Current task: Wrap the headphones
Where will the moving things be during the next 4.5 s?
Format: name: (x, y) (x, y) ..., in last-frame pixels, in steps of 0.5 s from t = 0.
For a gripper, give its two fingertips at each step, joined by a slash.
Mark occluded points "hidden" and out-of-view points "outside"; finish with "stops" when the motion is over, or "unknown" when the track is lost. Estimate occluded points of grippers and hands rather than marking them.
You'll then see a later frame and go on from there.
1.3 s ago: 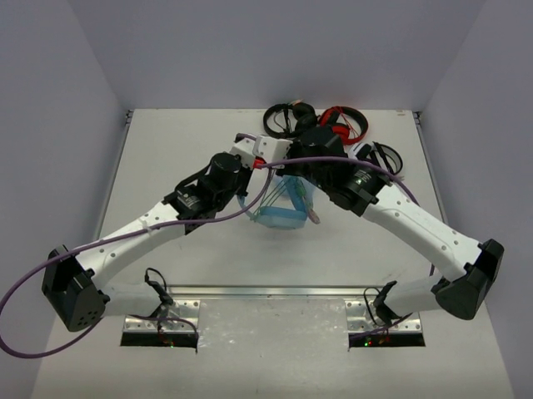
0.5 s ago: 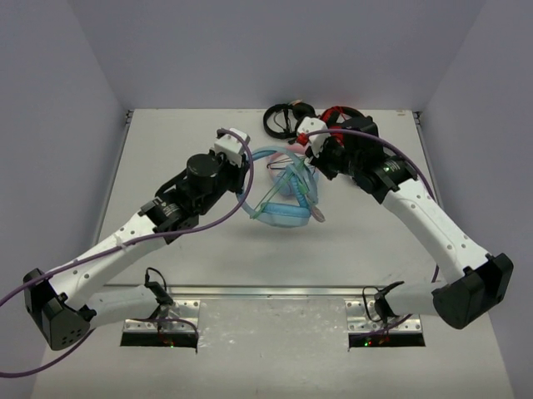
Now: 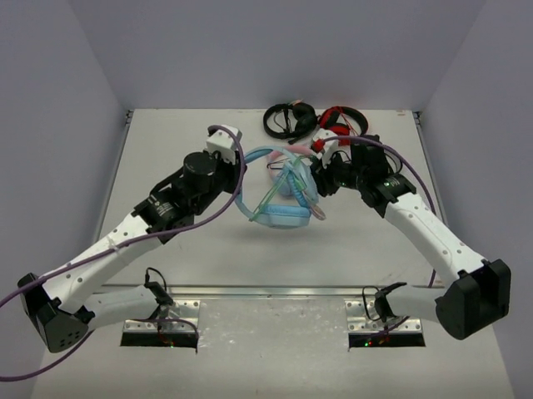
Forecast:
light blue headphones with green cable: (279, 190) (272, 167) (248, 149) (225, 149) (218, 162) (233, 174) stops
robot's left gripper: (243, 165)/(246, 166) (232, 151)/(234, 151) (214, 138)/(216, 138) (212, 132)/(213, 133) (210, 139)/(211, 140) (235, 157)/(236, 158) (225, 140)/(234, 159) (195, 94)/(220, 105) (140, 156)/(170, 141) (130, 194)/(162, 181)
robot's right gripper: (306, 182)/(311, 175) (305, 209)/(325, 202) (330, 209)/(354, 213) (323, 234)/(343, 232) (318, 253)/(333, 245) (316, 253)/(330, 245) (316, 252)/(331, 244) (321, 243)/(341, 238) (357, 207)/(388, 209) (364, 210)/(396, 211)

